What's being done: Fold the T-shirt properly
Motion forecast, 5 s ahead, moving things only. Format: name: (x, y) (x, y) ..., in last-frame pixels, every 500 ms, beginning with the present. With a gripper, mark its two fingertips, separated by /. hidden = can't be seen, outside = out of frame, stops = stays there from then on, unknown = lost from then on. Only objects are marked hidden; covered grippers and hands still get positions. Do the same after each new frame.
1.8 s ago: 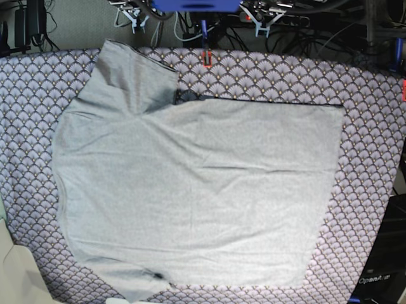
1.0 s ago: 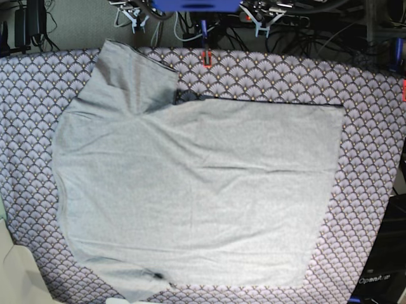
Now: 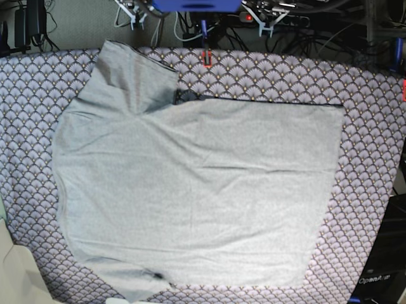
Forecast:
robot's left gripper: (258, 7)/(258, 7) outside (298, 2)/(298, 2) outside (349, 32)/(349, 32) (335, 44)/(335, 44) (306, 43)/(306, 43) (286, 53)/(286, 53) (257, 14)/(257, 14) (264, 1)/(264, 1) (270, 10)/(270, 10)

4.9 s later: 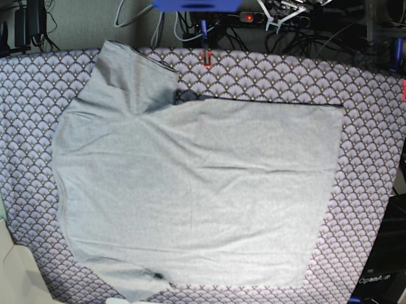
robot's left gripper: (271, 8)/(271, 8) (262, 12)/(262, 12) outside (282, 0)/(282, 0) (309, 69)/(309, 69) (324, 87)/(324, 87) (327, 85)/(327, 85) (342, 86)/(335, 85) (347, 97)/(327, 92) (344, 103)/(325, 102) (338, 104)/(321, 105)
robot's right gripper: outside outside outside outside (93, 2)/(92, 3) (85, 6)/(84, 6) (54, 40)/(53, 40) (125, 58)/(120, 60) (136, 62)/(119, 67) (135, 66)/(118, 71) (135, 66)/(119, 72)

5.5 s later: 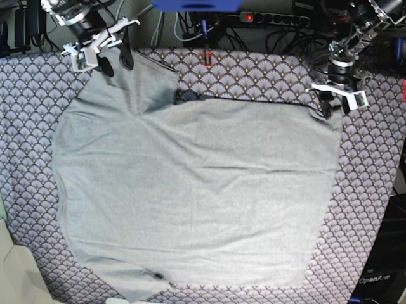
grey T-shirt: (189, 181) (189, 181) (189, 181) (189, 181) (189, 181) (189, 181) (189, 181) (189, 182) (188, 194) (187, 208) (186, 219)
robot's left gripper: (339, 112)/(322, 116) (335, 116)/(318, 120) (323, 119)/(322, 119) (324, 118)/(323, 119) (323, 118)/(322, 118) (323, 119)/(322, 119) (323, 119)/(322, 119) (326, 119)/(325, 119) (330, 148)/(328, 148) (328, 183)/(327, 184) (336, 208)/(334, 208)
robot's right gripper: (133, 68)/(116, 74) (133, 67)/(116, 74) (133, 67)/(116, 73) (119, 72)/(95, 78) (101, 81)/(80, 83) (108, 72)/(88, 72) (111, 72)/(101, 72) (102, 78)/(101, 78) (86, 106)/(85, 106) (67, 156)/(66, 157) (63, 198)/(62, 198)

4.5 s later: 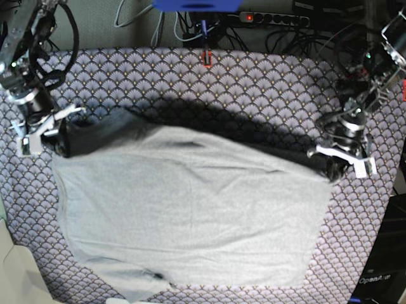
grey T-shirt: (187, 208) (186, 219) (186, 224) stops
robot's left gripper: (328, 183)/(327, 184) (336, 208)/(334, 208) (342, 207)/(341, 208) (323, 216)/(321, 217) (328, 222)/(326, 222) (327, 222)/(325, 222) (337, 223)/(316, 228) (323, 180)/(302, 182) (337, 168)/(317, 172) (348, 163)/(328, 168) (356, 162)/(337, 168)
robot's right gripper: (67, 156)/(66, 157) (63, 198)/(62, 198) (72, 204)/(71, 204) (68, 201)/(68, 201) (76, 208)/(75, 208) (76, 211)/(75, 211) (83, 207)/(69, 208) (82, 164)/(68, 166) (81, 155)/(67, 156) (72, 161)/(65, 161) (65, 167)/(64, 167)

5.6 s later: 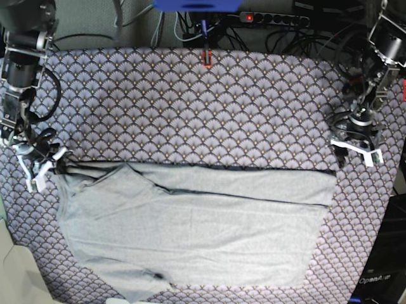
grey T-shirt: (188, 225) (188, 225) (188, 225) (188, 225) (188, 224) (189, 222) (192, 213) (195, 199) (197, 177) (199, 156) (200, 148)
robot's left gripper: (357, 163)/(337, 169) (350, 183)/(329, 191) (341, 177)/(321, 185) (329, 183)/(308, 189) (321, 184)/(320, 184) (325, 189)/(324, 190) (342, 178)/(341, 178) (346, 163)/(345, 164) (344, 132)/(343, 132) (356, 99)/(355, 99) (356, 92)/(355, 92)
robot's right gripper: (66, 172)/(64, 172) (71, 172)/(70, 172) (71, 172)/(70, 172) (71, 172)/(70, 172) (72, 170)/(71, 170) (70, 159)/(69, 159) (56, 153)/(55, 154) (57, 125)/(55, 126) (51, 106)/(49, 106) (52, 75)/(51, 75) (51, 69)/(50, 69)

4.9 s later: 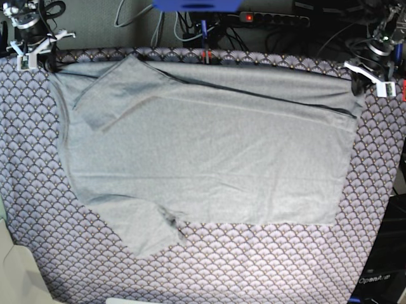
robot's left gripper: (356, 92)/(354, 93) (358, 93)/(351, 93) (362, 92)/(347, 93) (367, 83)/(352, 84) (370, 95)/(355, 96) (367, 104)/(351, 105) (367, 103)/(352, 105) (366, 102)/(351, 103) (366, 101)/(351, 103) (362, 98)/(347, 99) (362, 99)/(346, 100)
robot's right gripper: (51, 69)/(50, 69) (48, 67)/(40, 68) (28, 74)/(20, 74) (42, 73)/(33, 73) (80, 63)/(71, 65) (84, 66)/(75, 68) (75, 71)/(65, 74) (66, 87)/(57, 87) (83, 92)/(74, 92) (107, 85)/(96, 86) (132, 60)/(113, 65)

